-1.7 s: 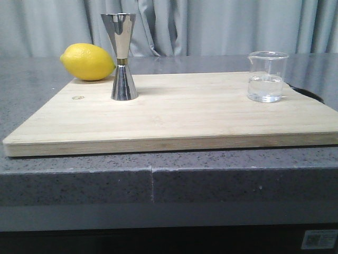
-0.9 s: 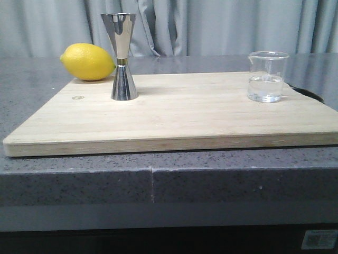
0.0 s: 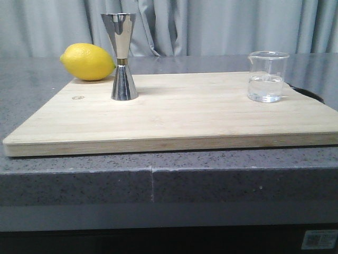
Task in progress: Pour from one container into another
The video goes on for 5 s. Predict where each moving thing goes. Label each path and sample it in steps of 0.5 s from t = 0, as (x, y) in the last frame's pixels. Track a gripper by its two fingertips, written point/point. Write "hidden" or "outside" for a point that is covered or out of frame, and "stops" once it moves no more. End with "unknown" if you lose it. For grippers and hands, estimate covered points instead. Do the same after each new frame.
robot's left gripper: outside outside outside outside outside outside outside outside (97, 25)/(118, 21) (88, 48)/(95, 43) (105, 38)/(110, 33)

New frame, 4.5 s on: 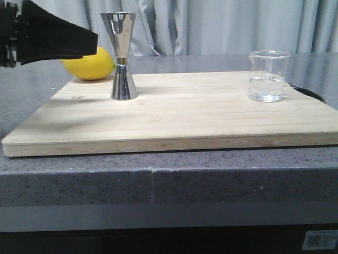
steel jigger: (122, 57) (122, 57) (122, 57) (122, 57) (122, 56) (122, 56) (123, 55) (142, 48) (149, 37) (151, 31) (151, 31)
robot's left gripper: (88, 48)/(95, 43) (105, 38)/(110, 33) (113, 56)/(118, 52) (132, 58)/(137, 54) (134, 61)/(137, 58) (134, 61)/(137, 59) (135, 60)/(136, 59) (157, 58)/(157, 58) (163, 43)/(163, 43) (164, 34)/(164, 33) (164, 34)/(164, 33)
robot's right gripper: outside outside outside outside outside outside outside outside outside (335, 37)/outside (299, 59)/(337, 57)

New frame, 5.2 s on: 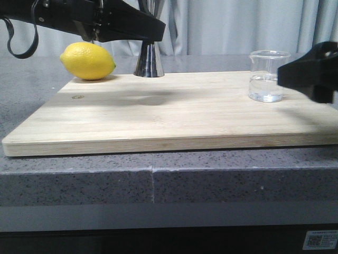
small glass beaker: (268, 77) (268, 77) (268, 77) (268, 77) (268, 77) (266, 74) (264, 71) (254, 30) hidden hidden hidden
robot's right gripper: (275, 74)/(309, 72) (246, 81)/(277, 79) (241, 70)/(271, 69) (241, 73)/(271, 71) (241, 85)/(266, 84) (240, 82)/(262, 80) (237, 80)/(258, 78) (227, 35)/(248, 30) outside outside outside

